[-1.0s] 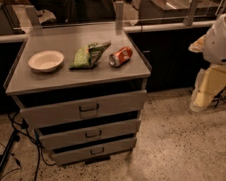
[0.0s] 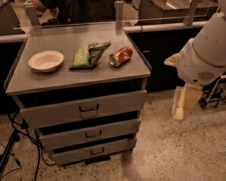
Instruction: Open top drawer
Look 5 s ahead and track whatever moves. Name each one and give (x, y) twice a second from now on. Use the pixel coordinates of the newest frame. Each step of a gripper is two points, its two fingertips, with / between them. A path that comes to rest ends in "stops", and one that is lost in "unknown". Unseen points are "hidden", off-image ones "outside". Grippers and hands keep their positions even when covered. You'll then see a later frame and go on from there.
robot gripper with yellow fingers: (165, 63)/(178, 120) (148, 70)/(166, 122) (141, 76)/(158, 125) (138, 81)/(150, 127) (135, 83)/(143, 126) (133, 86)/(138, 126) (130, 87)/(134, 127) (125, 88)/(129, 127) (122, 88)/(125, 125) (122, 89)/(126, 124) (123, 91)/(126, 125)

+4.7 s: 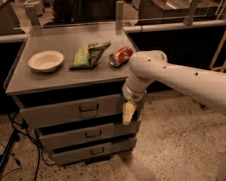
grey drawer with black handle: (84, 98) (84, 98) (84, 98) (84, 99) (84, 104) (85, 111) (85, 115) (85, 115) (85, 115) (85, 115) (86, 117)
robot gripper with yellow fingers: (123, 90)/(126, 124) (123, 92)/(126, 126) (123, 94)/(127, 128) (123, 96)/(127, 130) (124, 99)/(129, 134) (126, 103)/(133, 140) (136, 111)/(146, 153) (138, 112)/(148, 157) (131, 107)/(141, 151) (124, 103)/(134, 146) (126, 111)/(136, 155)

